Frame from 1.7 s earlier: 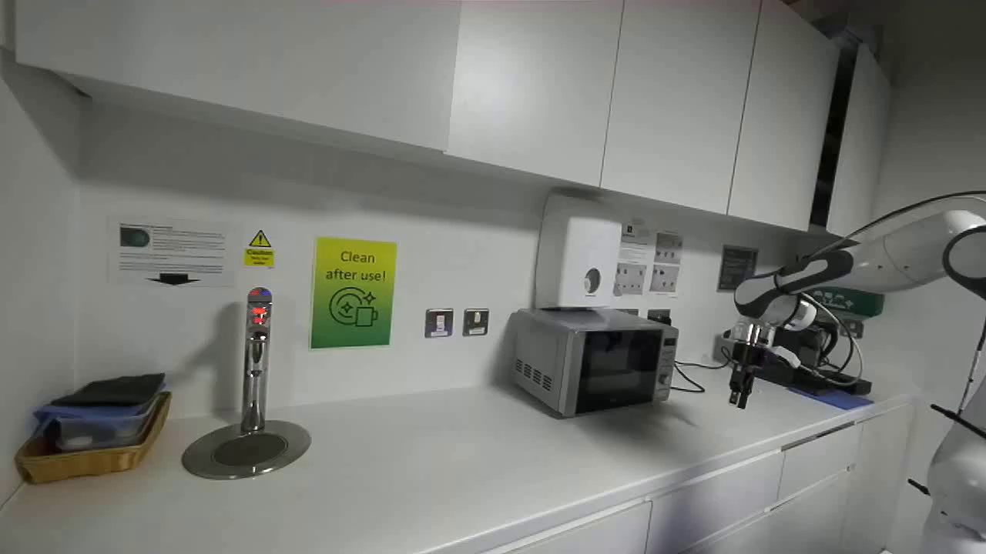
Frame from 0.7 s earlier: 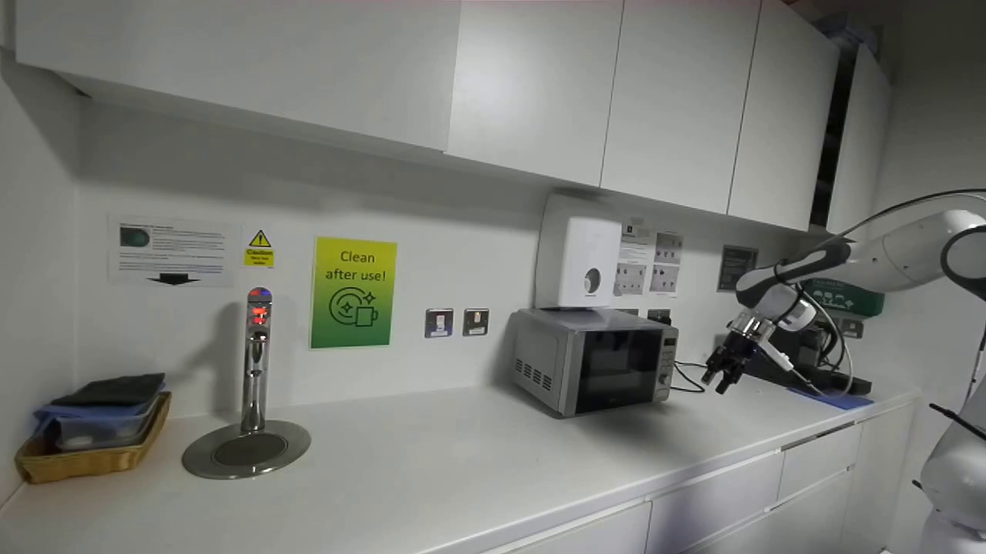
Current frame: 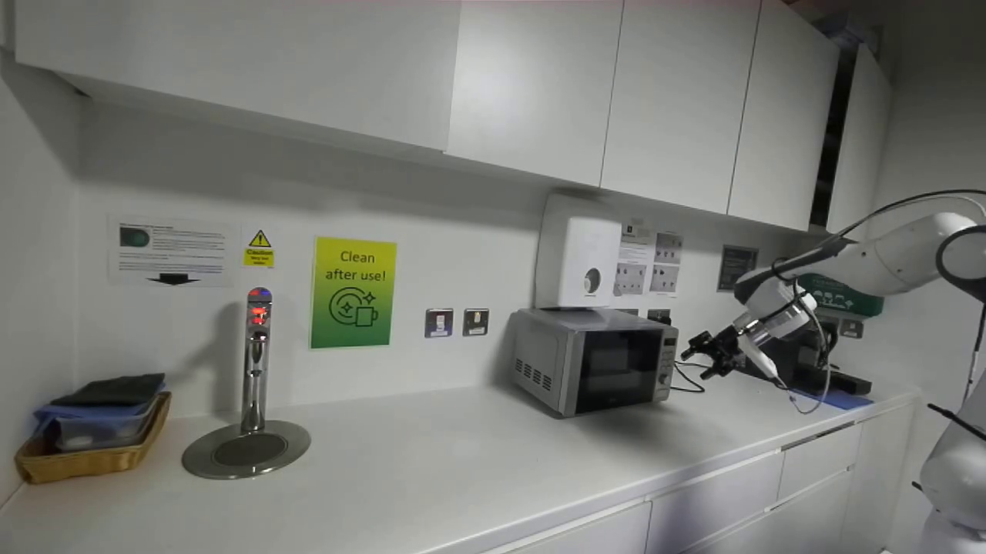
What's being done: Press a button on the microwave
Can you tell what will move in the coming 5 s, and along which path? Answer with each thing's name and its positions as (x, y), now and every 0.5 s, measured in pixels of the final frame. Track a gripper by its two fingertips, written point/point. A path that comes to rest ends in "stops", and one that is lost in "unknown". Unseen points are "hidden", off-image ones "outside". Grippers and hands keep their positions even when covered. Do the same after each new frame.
gripper: (701, 378)/(683, 361) (692, 371)/(675, 347) (690, 365)/(679, 338) (713, 385)/(695, 359) (702, 381)/(692, 363) (687, 358)/(686, 356) (687, 357)/(687, 357) (687, 358)/(687, 358) (686, 353)/(686, 353) (684, 356)/(684, 356) (678, 358)/(677, 358)

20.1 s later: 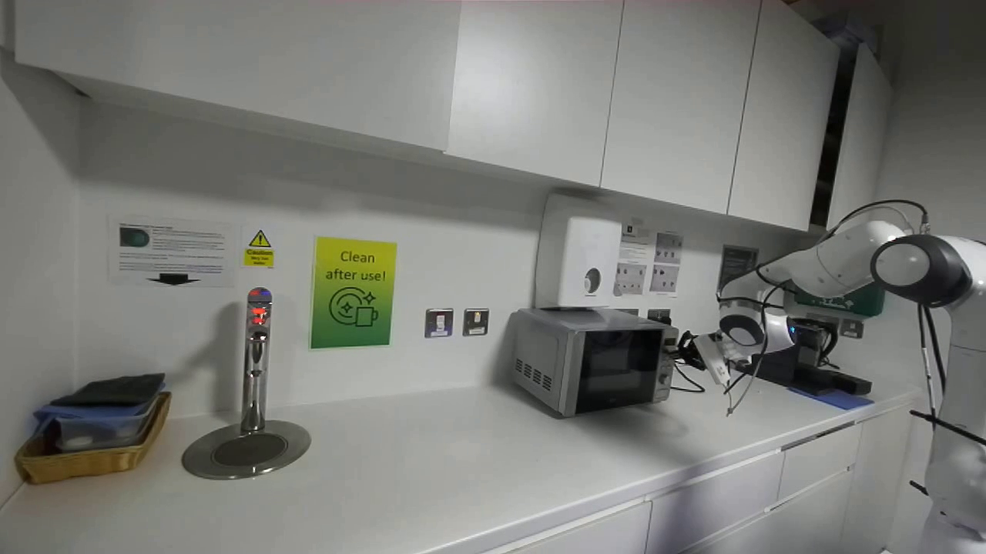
gripper: (671, 358)/(671, 357) (672, 356)/(672, 356) (672, 357)/(672, 356) (673, 357)/(673, 357) (674, 364)/(673, 364) (678, 370)/(678, 370) (687, 369)/(687, 369) (698, 362)/(698, 361) (714, 343)/(714, 343) (734, 337)/(734, 337) (750, 341)/(750, 341)

